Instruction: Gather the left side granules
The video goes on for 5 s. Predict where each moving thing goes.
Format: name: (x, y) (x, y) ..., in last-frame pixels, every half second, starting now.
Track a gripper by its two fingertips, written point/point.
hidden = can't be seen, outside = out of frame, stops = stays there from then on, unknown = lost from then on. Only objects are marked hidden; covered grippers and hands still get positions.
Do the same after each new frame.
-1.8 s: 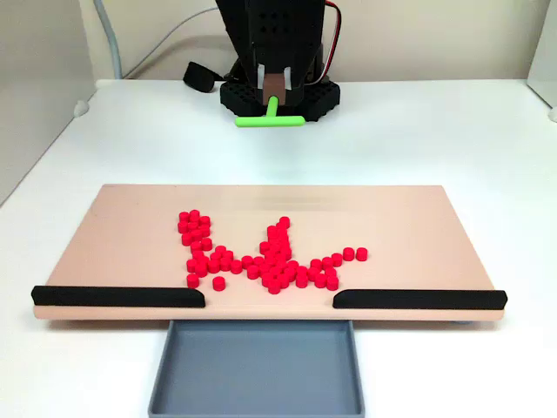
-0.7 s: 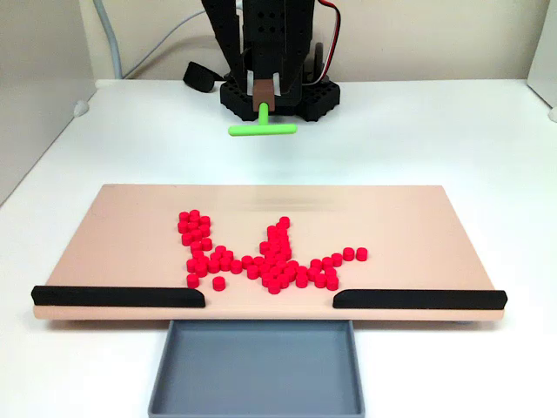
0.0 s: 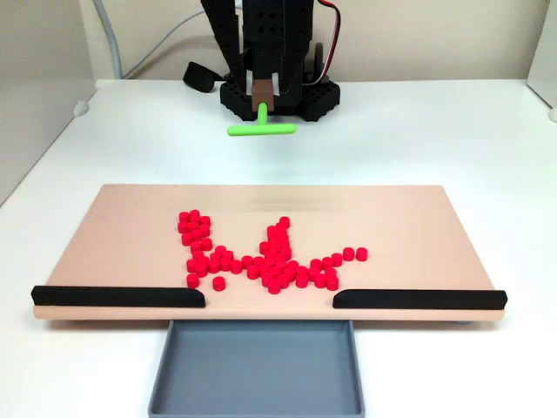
green T-shaped pusher with brown handle: (262, 111) (264, 111) (272, 111) (285, 93) (321, 104) (338, 122) (373, 150) (408, 178) (435, 208) (431, 233) (420, 243)
gripper: (251, 95)/(264, 95) (254, 95)/(266, 95) (261, 95)/(275, 95) (287, 80)/(299, 80) (334, 89)/(346, 91) (362, 104)/(370, 108) (417, 140)/(424, 146) (456, 159)/(462, 165) (469, 192)/(475, 199) (463, 217)/(469, 225) (455, 229)/(461, 237)

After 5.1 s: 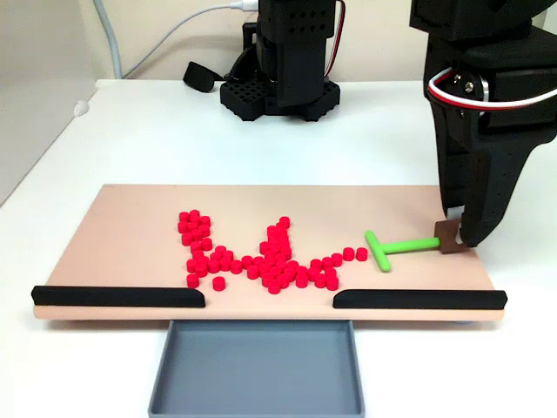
green T-shaped pusher with brown handle: (418, 245) (410, 247) (403, 249) (394, 251) (386, 253) (376, 255) (365, 257) (352, 259) (347, 259) (343, 248) (342, 190)
pile of red granules: (259, 256) (259, 256) (258, 256) (257, 256) (256, 256) (255, 256) (253, 257) (251, 257) stops
gripper: (453, 230)/(458, 238) (441, 236)/(446, 245) (434, 239)/(438, 247) (427, 241)/(431, 250) (416, 244)/(420, 253) (405, 247)/(408, 256) (396, 248)/(399, 256) (384, 250)/(387, 259) (375, 251)/(377, 259) (376, 251)/(379, 259) (408, 232)/(412, 239)

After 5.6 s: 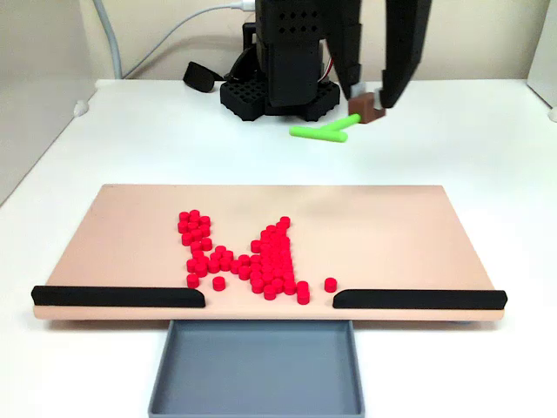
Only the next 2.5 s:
green T-shaped pusher with brown handle: (341, 120) (311, 126) (281, 133) (275, 134) (287, 130) (284, 130)
gripper: (353, 105)/(365, 107) (275, 113)/(288, 113) (263, 116)/(276, 117) (272, 115)/(284, 116) (277, 112)/(291, 112) (274, 112)/(287, 112)

